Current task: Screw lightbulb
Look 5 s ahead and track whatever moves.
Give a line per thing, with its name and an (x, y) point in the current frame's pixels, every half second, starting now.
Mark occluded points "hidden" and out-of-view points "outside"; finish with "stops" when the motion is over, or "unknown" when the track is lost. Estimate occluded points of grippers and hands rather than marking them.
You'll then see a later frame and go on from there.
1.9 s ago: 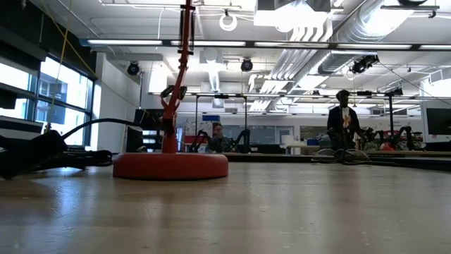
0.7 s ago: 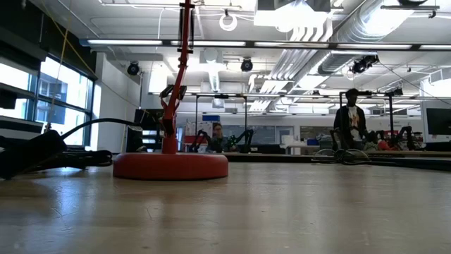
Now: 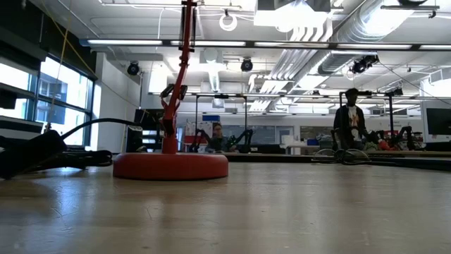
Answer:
red desk lamp: (173, 128) (173, 128) (174, 128) (175, 128) (177, 128) (178, 128) (180, 127) (181, 127) (183, 126) (185, 127) (187, 128)

